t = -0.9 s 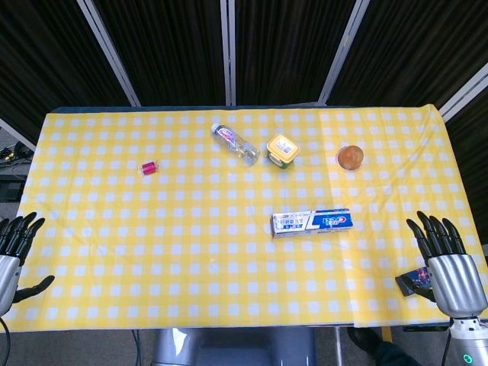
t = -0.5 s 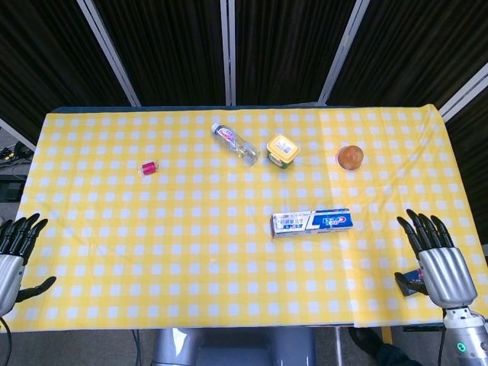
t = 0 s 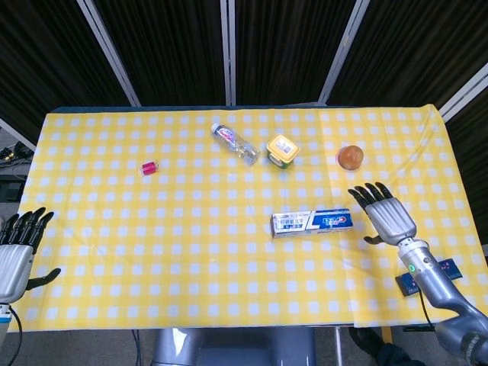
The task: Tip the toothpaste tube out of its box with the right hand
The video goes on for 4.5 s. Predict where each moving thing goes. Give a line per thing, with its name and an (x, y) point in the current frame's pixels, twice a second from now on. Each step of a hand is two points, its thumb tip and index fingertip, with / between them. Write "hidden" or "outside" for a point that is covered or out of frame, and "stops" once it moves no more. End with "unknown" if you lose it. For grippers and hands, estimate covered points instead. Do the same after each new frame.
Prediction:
blue and white toothpaste box: (312, 223) (312, 223) (309, 224) (305, 219) (306, 192) (307, 167) (318, 157) (330, 178) (311, 218) (312, 226)
blue and white toothpaste tube: hidden hidden hidden hidden hidden (258, 197) (251, 189) (247, 183) stops
left robot hand: (59, 270)/(53, 213) (60, 268)/(53, 212) (60, 267)/(53, 211) (58, 267)/(49, 210) (56, 269)/(46, 212) (54, 272)/(45, 213) (55, 272)/(45, 213) (56, 273)/(48, 214) (55, 271)/(46, 213) (51, 271)/(40, 213)
right robot hand: (365, 239)/(349, 191) (342, 241)/(326, 200) (323, 237)/(312, 207) (316, 227)/(306, 204) (314, 206)/(296, 186) (316, 183)/(284, 178) (325, 171)/(294, 168) (337, 190)/(321, 164) (327, 228)/(311, 191) (341, 242)/(328, 191)

